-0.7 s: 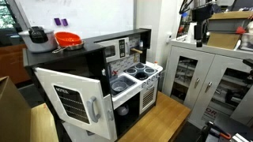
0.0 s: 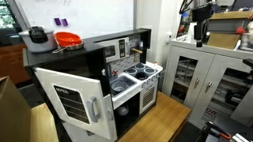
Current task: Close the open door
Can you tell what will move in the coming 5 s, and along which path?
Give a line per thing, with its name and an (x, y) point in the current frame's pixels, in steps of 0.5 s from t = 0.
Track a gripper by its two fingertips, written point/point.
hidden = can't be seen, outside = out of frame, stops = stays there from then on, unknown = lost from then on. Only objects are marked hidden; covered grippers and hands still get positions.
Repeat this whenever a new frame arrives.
gripper: (203, 40)/(200, 46) (203, 40)/(200, 46) (203, 40)/(200, 46) (196, 44)/(193, 51) (180, 47)/(181, 51) (179, 41)/(181, 42) (168, 42)/(170, 42) (145, 48)/(148, 47) (125, 62)/(129, 67) (116, 56)/(117, 61) (114, 55)/(114, 60)

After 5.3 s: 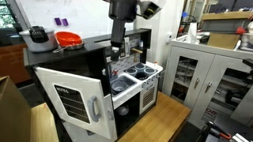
white toy fridge door with notes board: (75, 102) (75, 102) (75, 102) (76, 100) (78, 97) (79, 94) (78, 89) (77, 85) (76, 82) stops
gripper: (116, 56)/(115, 60) (121, 56)/(115, 61) (111, 61)/(103, 67) (98, 70)/(87, 78) (98, 73)/(86, 84) (105, 65)/(95, 77) (113, 56)/(105, 68) (112, 52)/(101, 63) (103, 52)/(88, 60) (103, 54)/(88, 60) (115, 49)/(99, 56)

